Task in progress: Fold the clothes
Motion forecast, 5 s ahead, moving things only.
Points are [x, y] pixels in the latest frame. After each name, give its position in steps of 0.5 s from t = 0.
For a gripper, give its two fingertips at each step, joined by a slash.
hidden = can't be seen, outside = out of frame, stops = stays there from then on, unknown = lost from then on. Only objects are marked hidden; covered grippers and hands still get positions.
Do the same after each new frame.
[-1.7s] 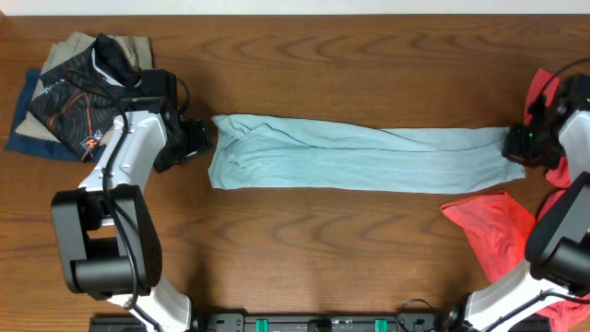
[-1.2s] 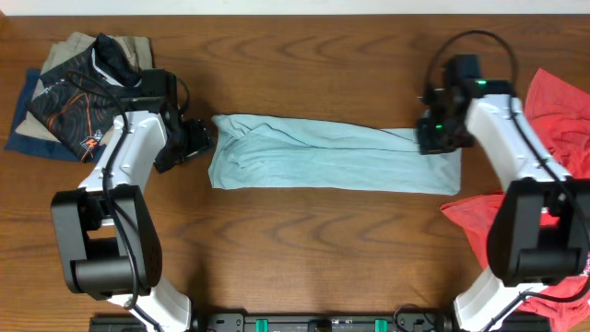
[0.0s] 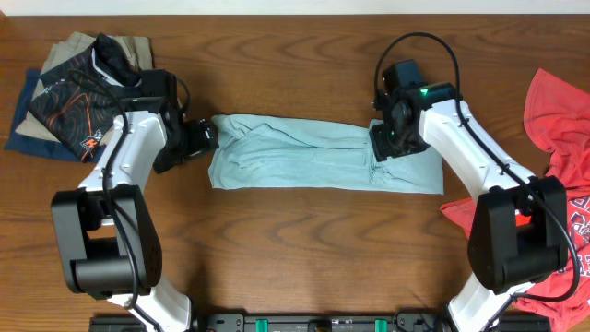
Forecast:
light blue shirt: [324, 155] [324, 155] [326, 155] [317, 154] [289, 152] [306, 149] [319, 149] [328, 149] stops
robot's left gripper: [174, 159]/[211, 144] [201, 156]/[236, 145] [213, 153]/[246, 142] [250, 156]/[251, 156] [191, 142]/[192, 141] [289, 133]/[291, 133] [334, 146]/[336, 147] [353, 137]/[375, 146] [301, 110]/[326, 116] [243, 117]/[269, 115] [242, 119]/[269, 118]
robot's right gripper: [377, 153]/[400, 148] [384, 153]/[410, 148] [385, 155]/[410, 150] [396, 159]/[417, 155] [442, 160]/[465, 160] [442, 161]/[465, 161] [441, 162]/[464, 163] [434, 162]/[457, 163] [400, 157]/[421, 155] [343, 153]/[360, 147] [342, 159]/[344, 159]

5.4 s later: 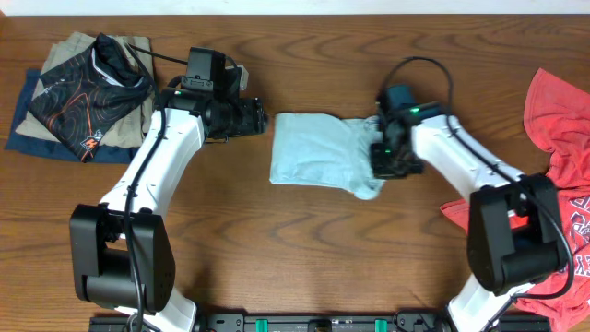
light blue shirt: [329, 152] [333, 153] [336, 154] [278, 143] [179, 123] [79, 104] [80, 103] [72, 106] stops
robot's left gripper: [242, 122]/[269, 120] [238, 129]/[276, 126] [276, 142]/[306, 143] [301, 147]/[302, 147] [144, 61]/[146, 61] outside/[33, 104] [26, 120]/[62, 91] [176, 111]/[217, 104] [188, 181]/[231, 174] [173, 179]/[221, 176] [154, 192]/[209, 195]
robot's right gripper: [385, 176]/[387, 176] [405, 177]/[416, 178] [419, 164]/[439, 167] [420, 167]/[440, 169] [423, 168]/[442, 170] [422, 167]/[442, 169] [416, 162]/[445, 165] [391, 141]/[433, 143] [409, 147]/[452, 152] [425, 149]/[472, 152] [433, 193]/[482, 196]

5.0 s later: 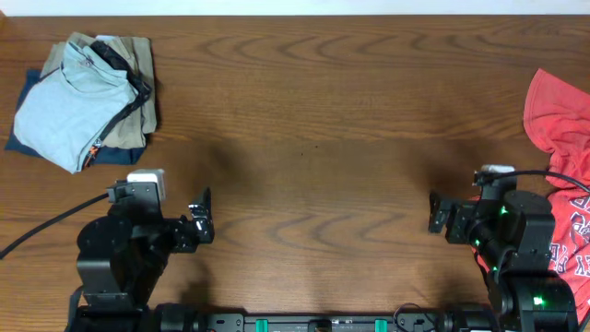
robot's right gripper: [433, 193]/[482, 196] [431, 203]/[480, 206] [431, 203]/[480, 206] [431, 203]/[480, 206] [433, 205]/[483, 209] [441, 206]/[493, 210] [439, 196]/[493, 192] [425, 188]/[476, 179] stops

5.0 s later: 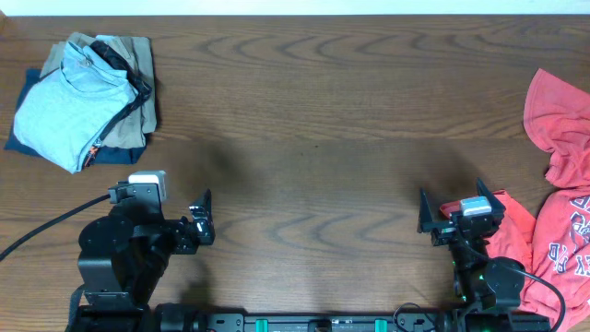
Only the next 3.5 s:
robot's left gripper: [155, 195]/[209, 197] [155, 213]/[208, 214] [153, 188]/[204, 189] [158, 189]/[209, 191] stops

